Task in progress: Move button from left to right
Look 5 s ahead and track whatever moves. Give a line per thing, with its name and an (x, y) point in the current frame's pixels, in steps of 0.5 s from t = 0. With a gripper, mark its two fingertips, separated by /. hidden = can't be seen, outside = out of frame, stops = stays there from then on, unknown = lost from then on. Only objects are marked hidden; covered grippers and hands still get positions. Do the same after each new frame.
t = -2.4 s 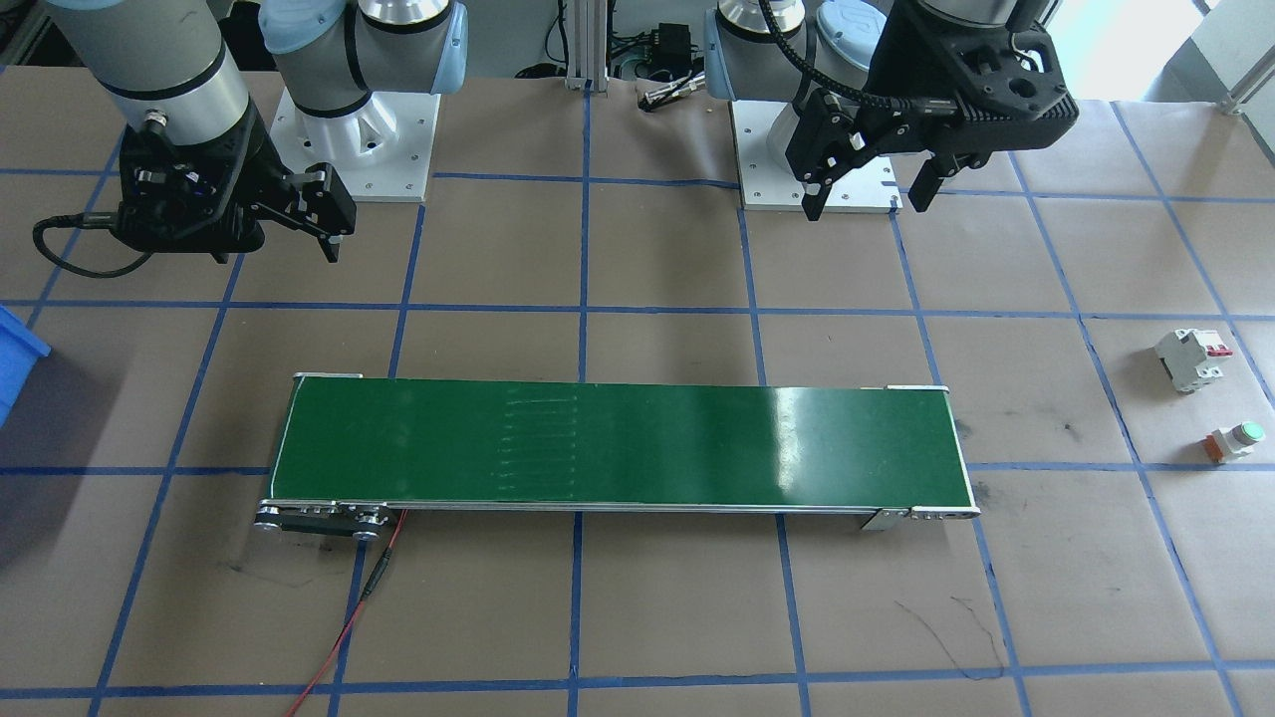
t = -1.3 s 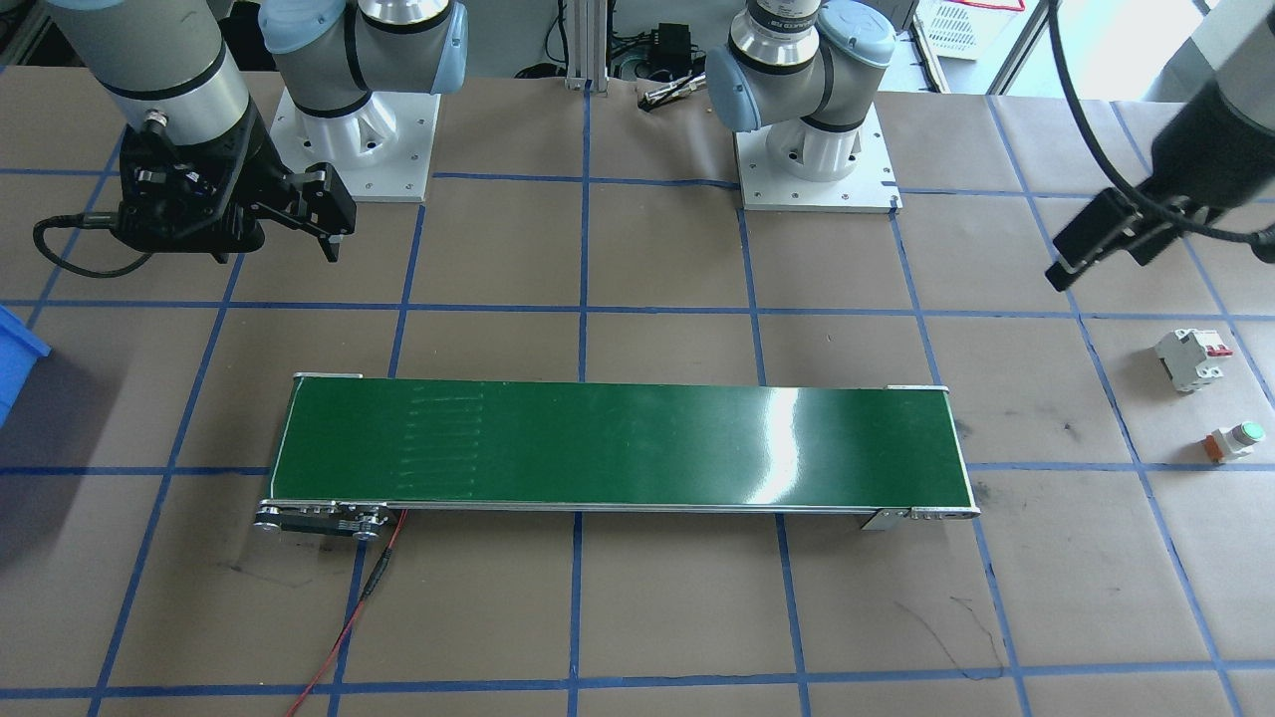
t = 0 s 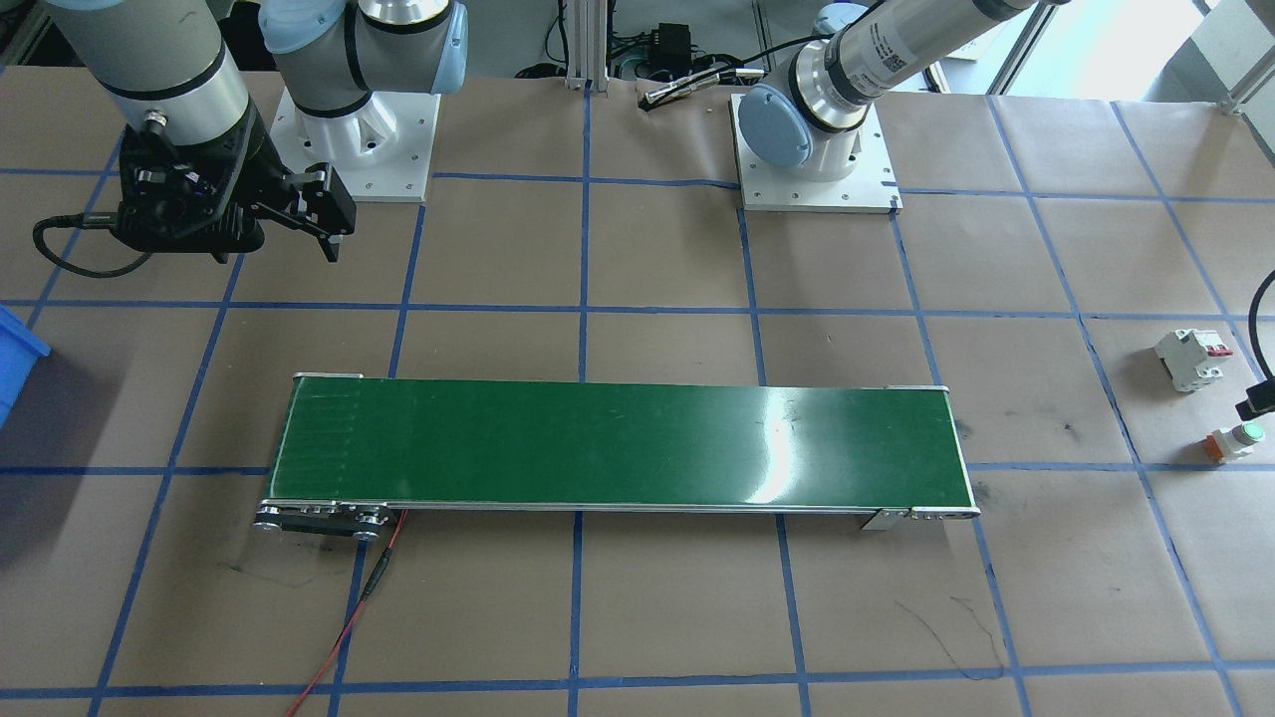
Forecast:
green push button with white and orange base: (1233, 442) (1233, 442) (1233, 442) (1236, 441) (1244, 439) (1252, 436) (1220, 427) (1135, 410) (1050, 392) (976, 395) (906, 403)
right gripper: (1243, 416)/(1273, 408) (1225, 434)/(1273, 430) (1211, 440)/(1273, 439) (1207, 441)/(1272, 441) (1219, 438)/(1273, 439) (1231, 434)/(1273, 437) (1200, 425)/(1238, 430) (1113, 409)/(1154, 416) (1026, 392)/(1069, 402) (953, 398)/(997, 407) (885, 410)/(927, 417)

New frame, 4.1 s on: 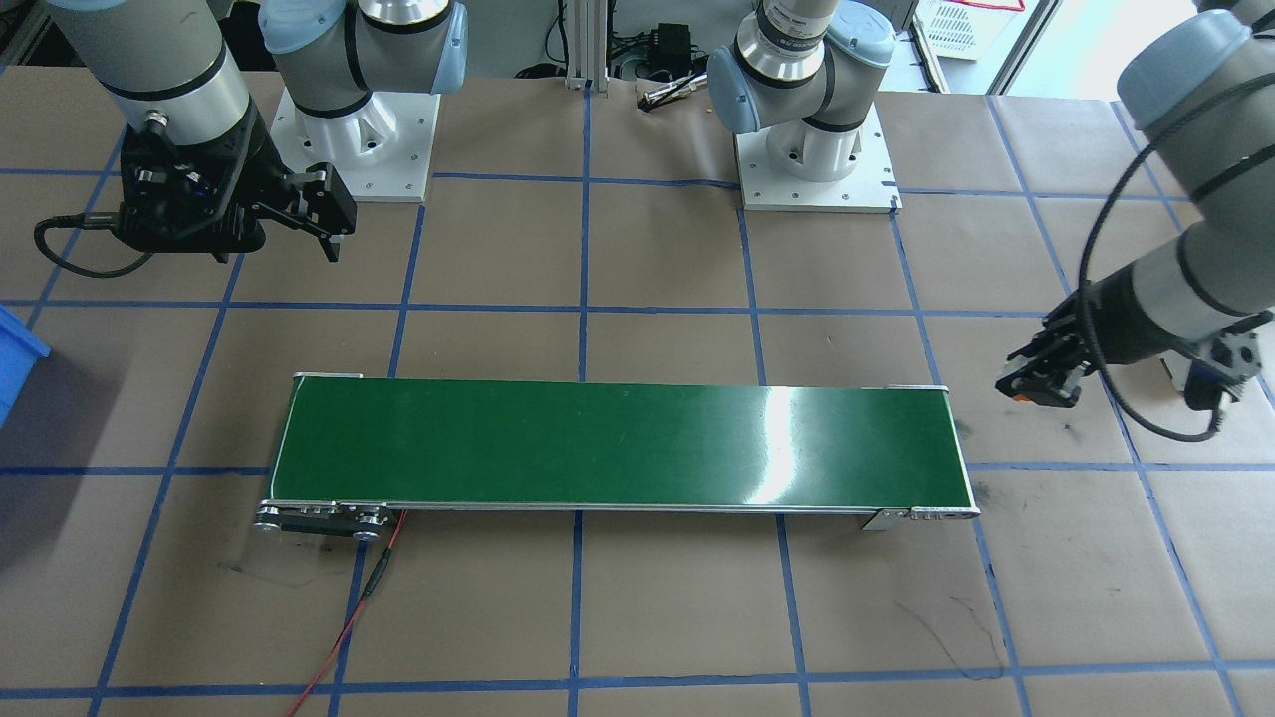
green push button with white and orange base: (1030, 388) (960, 397) (890, 405) (856, 416) (848, 428) (827, 436) (787, 435) (747, 435) (700, 434) (645, 433) (592, 432)
left gripper: (333, 261)/(221, 259) (333, 261)/(221, 259) (333, 261)/(221, 259) (333, 261)/(221, 259) (333, 261)/(221, 259) (336, 275)/(226, 274) (345, 310)/(237, 312) (354, 345)/(249, 349) (359, 373)/(258, 380) (361, 395)/(263, 403) (372, 414)/(275, 421)
right gripper: (1006, 388)/(1050, 398) (938, 401)/(981, 409) (869, 413)/(912, 420) (838, 425)/(879, 432) (834, 436)/(874, 446) (842, 441)/(895, 453) (871, 437)/(956, 449) (900, 434)/(1017, 446) (897, 391)/(1027, 397) (861, 309)/(985, 303) (834, 242)/(954, 230)

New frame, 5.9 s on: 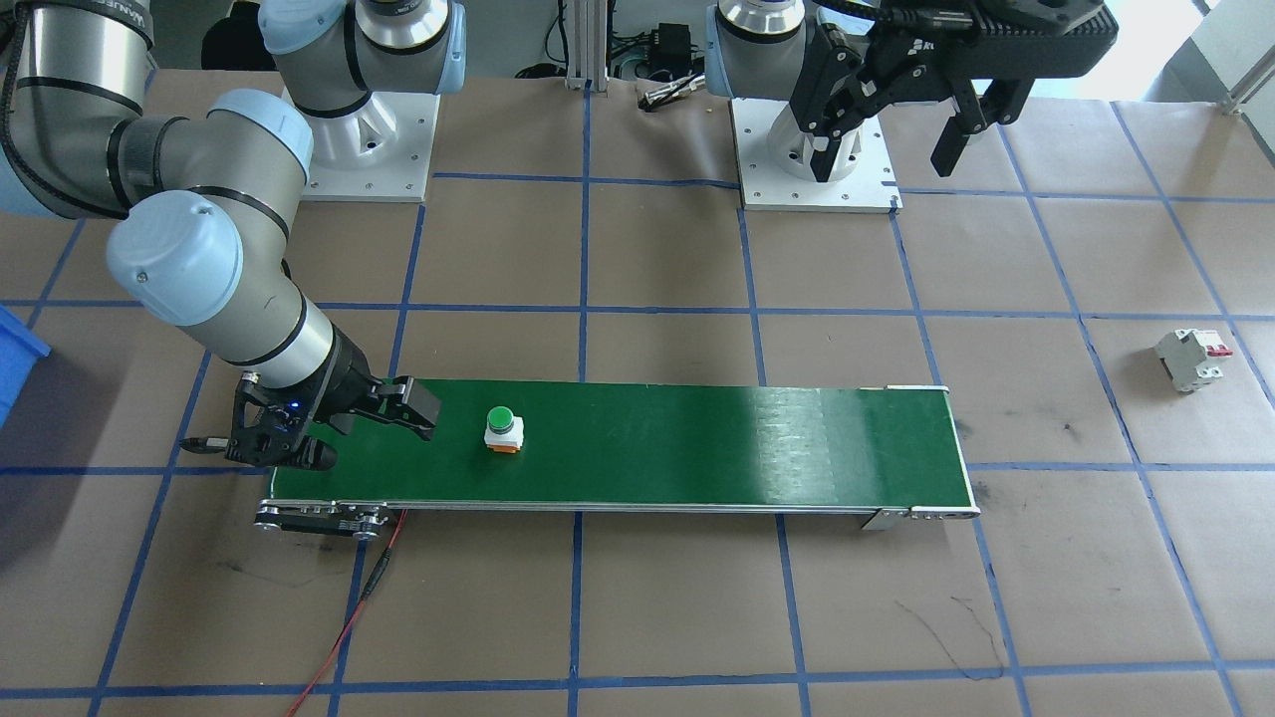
green push button with white and orange base: (502, 430) (457, 430) (420, 430) (389, 430) (344, 428) (199, 413) (53, 397) hidden hidden hidden hidden
left gripper: (428, 436)/(325, 440) (431, 435)/(330, 439) (422, 433)/(334, 437) (403, 432)/(336, 436) (368, 428)/(320, 432) (223, 410)/(173, 414) (79, 391)/(25, 395) outside outside outside outside

